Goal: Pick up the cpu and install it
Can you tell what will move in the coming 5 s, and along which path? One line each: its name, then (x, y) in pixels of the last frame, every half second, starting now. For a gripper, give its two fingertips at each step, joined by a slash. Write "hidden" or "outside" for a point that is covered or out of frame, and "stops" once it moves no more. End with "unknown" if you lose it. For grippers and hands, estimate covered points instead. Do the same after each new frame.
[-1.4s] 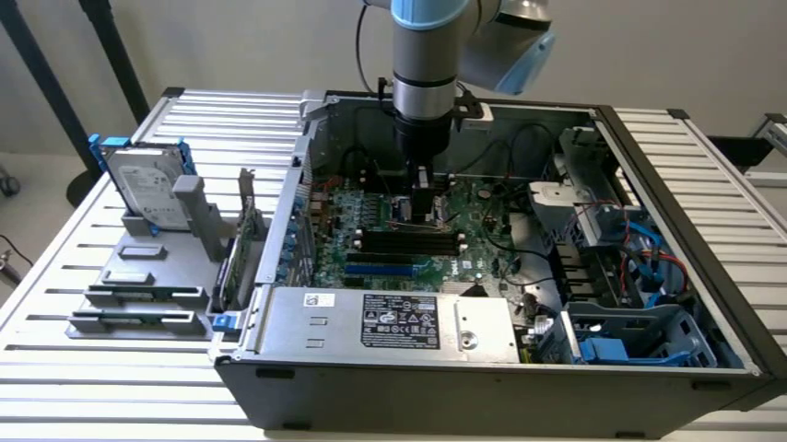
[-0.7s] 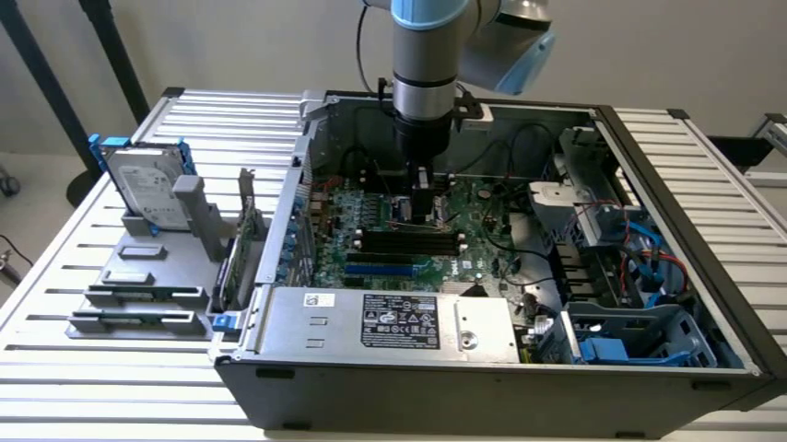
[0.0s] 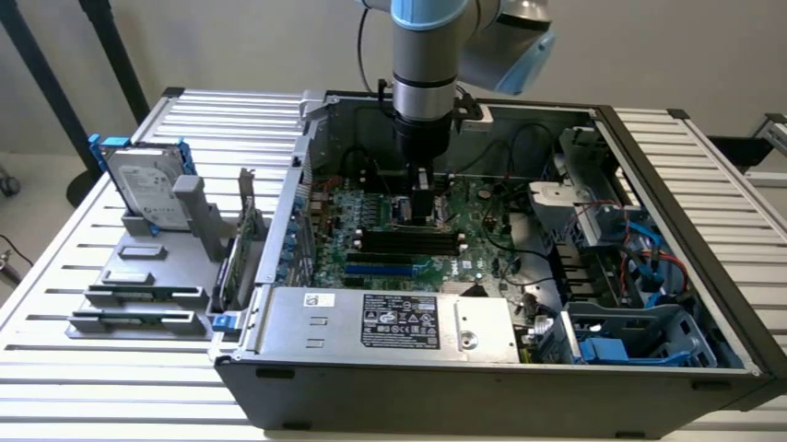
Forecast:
gripper: (418, 226)/(415, 201) (419, 228)/(415, 203) (419, 229)/(415, 204) (419, 229)/(415, 204) (419, 227)/(415, 202) (416, 226)/(412, 201) (408, 223)/(405, 197) (404, 218)/(401, 193) (397, 212)/(395, 195) (393, 208)/(392, 201) (390, 205)/(390, 205)

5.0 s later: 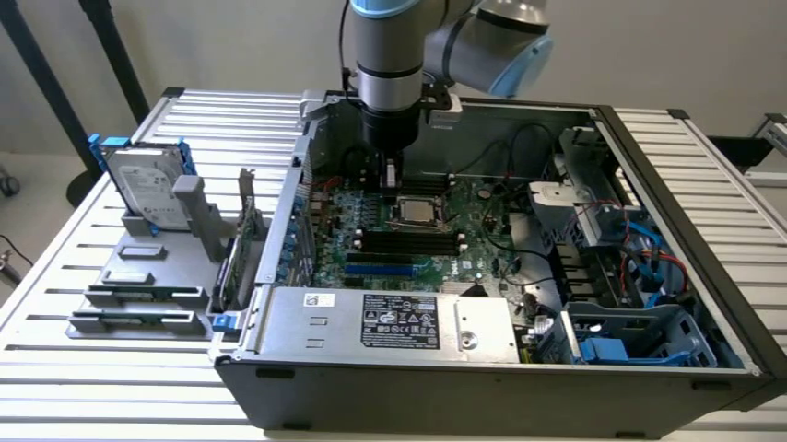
gripper: (390, 205)/(390, 205) (389, 205)/(389, 205) (389, 205)/(389, 205) (389, 205)/(389, 205) (399, 204)/(399, 203) (414, 199)/(414, 199) (428, 192)/(428, 191) (443, 186)/(443, 186) (459, 182)/(459, 181) (474, 180)/(474, 180) (486, 182)/(485, 182)

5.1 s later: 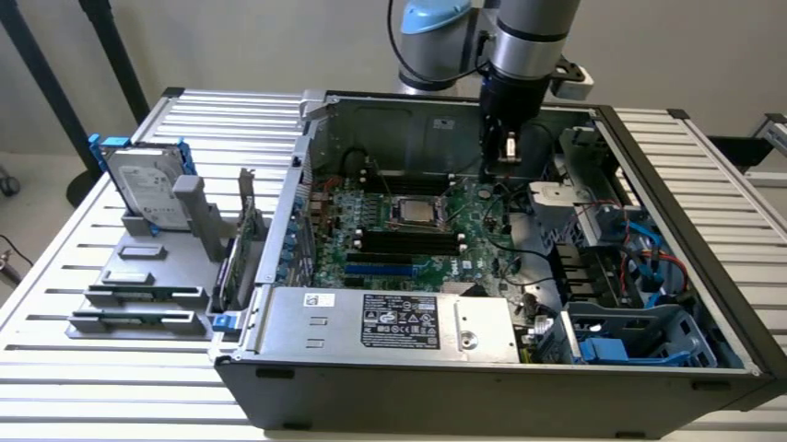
metal CPU socket load plate: (445, 203) (445, 203) (445, 203) (445, 203) (445, 203) (442, 202) (436, 202) (423, 208) stops
gripper: (486, 183)/(486, 183) (485, 187)/(485, 187) (483, 191)/(483, 191) (475, 192)/(475, 192) (465, 191)/(465, 191) (455, 190)/(455, 190) (449, 189)/(448, 189) (441, 191)/(441, 191) (433, 194)/(433, 194) (424, 197)/(424, 196) (413, 199)/(413, 199)

